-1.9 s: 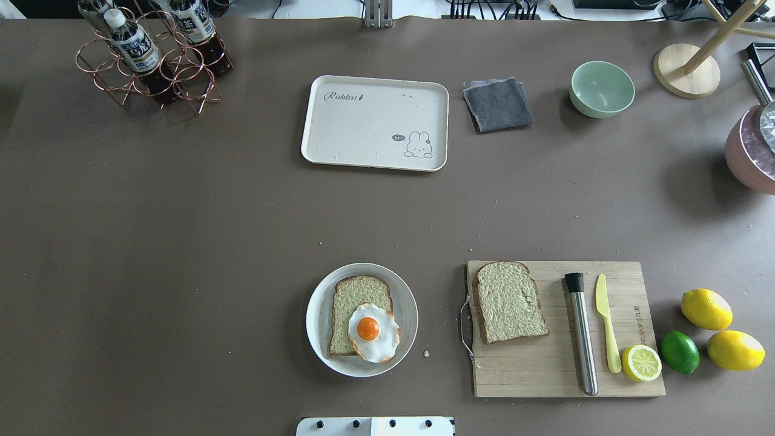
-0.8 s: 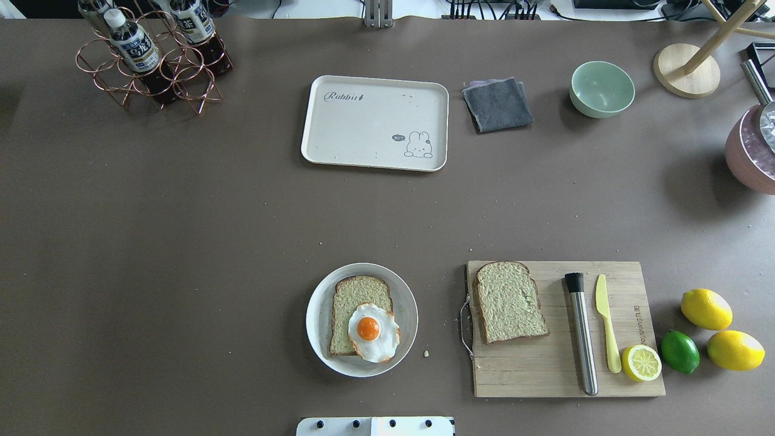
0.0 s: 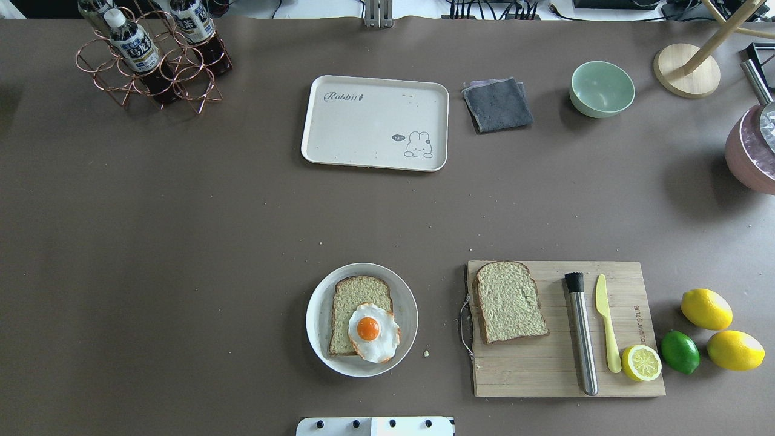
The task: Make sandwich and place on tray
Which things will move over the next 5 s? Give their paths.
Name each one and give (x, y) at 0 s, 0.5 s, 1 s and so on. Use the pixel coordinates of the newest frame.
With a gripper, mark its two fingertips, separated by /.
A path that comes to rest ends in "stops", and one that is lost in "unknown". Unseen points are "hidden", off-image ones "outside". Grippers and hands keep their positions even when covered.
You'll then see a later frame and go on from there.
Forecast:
left gripper: outside outside outside outside outside outside outside outside (11, 99)/(11, 103) (29, 101)/(29, 104) (75, 114)/(75, 118)
right gripper: outside outside outside outside outside outside outside outside (720, 113)/(708, 124) (691, 120)/(680, 131) (633, 135)/(623, 147)

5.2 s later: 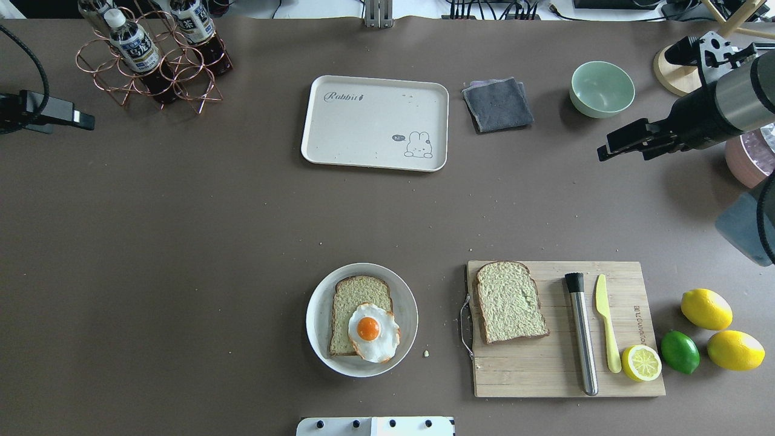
plain bread slice: (510, 302) (510, 302) (510, 302) (510, 302) (510, 302) (507, 302) (490, 301) (458, 296) (426, 291) (400, 301) (376, 313)
left gripper: (93, 121)/(93, 125) (126, 142)/(126, 146) (127, 145)/(127, 149) (127, 147)/(127, 151) (124, 149)/(124, 153) (122, 151)/(122, 154) stops
right gripper: (608, 142)/(598, 154) (544, 193)/(536, 205) (506, 258)/(502, 267) (514, 286)/(510, 290) (514, 292)/(514, 296) (512, 298)/(518, 300) (508, 296)/(510, 299) (479, 292)/(481, 296) (450, 289)/(452, 292) (424, 300)/(427, 302) (399, 313)/(403, 314)

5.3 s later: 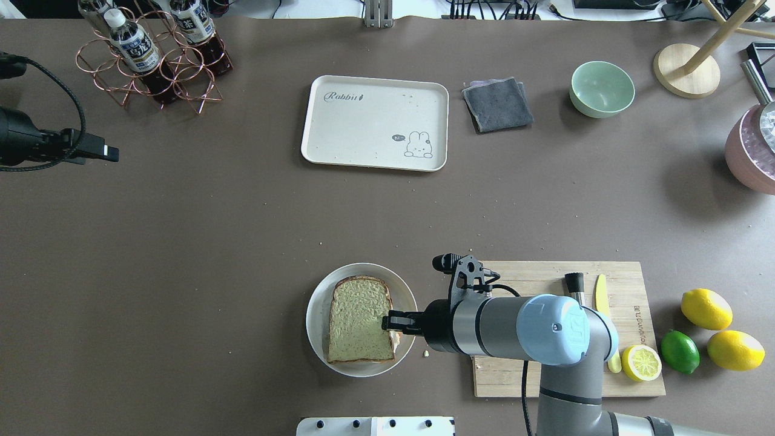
round white plate: (362, 320) (362, 320) (362, 320) (362, 320) (362, 320) (362, 320) (362, 320) (362, 320) (367, 321) (368, 320) (373, 307)
plain bread slice: (361, 316) (361, 316) (361, 316) (361, 316) (361, 316) (361, 316) (361, 316) (361, 316) (366, 317) (366, 316) (371, 304)
fried egg: (374, 333) (374, 333) (374, 333) (374, 333) (374, 333) (374, 333) (374, 333) (374, 333) (378, 334) (379, 333) (385, 321)
left gripper: (117, 154)/(117, 157) (121, 152)/(121, 156) (145, 150)/(145, 154) (206, 171)/(206, 175) (275, 216)/(275, 220) (298, 266)/(300, 268) (307, 307)/(313, 307) (312, 316)/(318, 315) (321, 323)/(324, 323) (322, 322)/(325, 322) (324, 310)/(326, 310)
right gripper: (383, 322)/(387, 322) (375, 311)/(373, 314) (387, 290)/(380, 294) (443, 246)/(432, 255) (515, 195)/(502, 208) (538, 194)/(524, 207) (551, 195)/(537, 208) stops

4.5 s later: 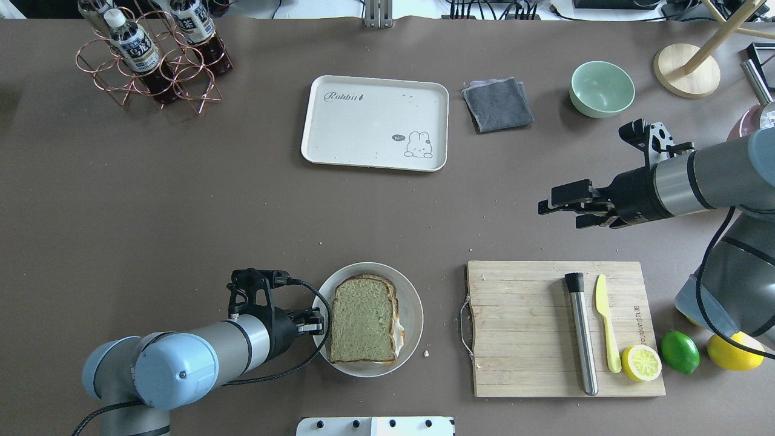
plain bread slice: (362, 321) (368, 307) (372, 262) (374, 205) (378, 150) (384, 101) (379, 105) stops
round white plate: (368, 320) (374, 306) (375, 260) (375, 204) (376, 149) (380, 100) (376, 104) stops
plain bread slice: (366, 316) (372, 303) (374, 258) (375, 202) (377, 148) (381, 100) (378, 104) stops
fried egg: (379, 333) (386, 320) (390, 271) (393, 211) (395, 154) (398, 104) (393, 108) stops
left gripper: (322, 322)/(325, 322) (324, 309)/(326, 309) (328, 267)/(331, 267) (333, 216)/(335, 216) (341, 164)/(343, 165) (357, 110)/(358, 112) (353, 111)/(354, 114) (352, 109)/(353, 114) (335, 112)/(337, 120) (295, 128)/(297, 135) (256, 144)/(257, 150)
right gripper: (552, 195)/(539, 207) (553, 195)/(539, 208) (557, 197)/(542, 210) (562, 200)/(546, 212) (566, 202)/(550, 213) (566, 200)/(550, 212) (563, 198)/(548, 210) (561, 197)/(547, 208) (567, 190)/(554, 201) (584, 177)/(571, 188) (600, 164)/(588, 174)

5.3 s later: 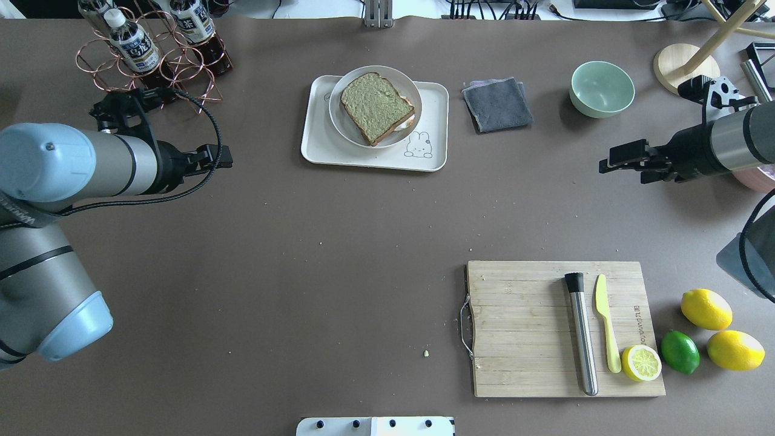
left gripper: (230, 154)/(231, 160) (160, 159)/(162, 164) outside outside outside outside outside outside outside outside outside
right gripper: (610, 155)/(599, 166) (654, 157)/(646, 168) outside outside outside outside outside outside outside outside outside

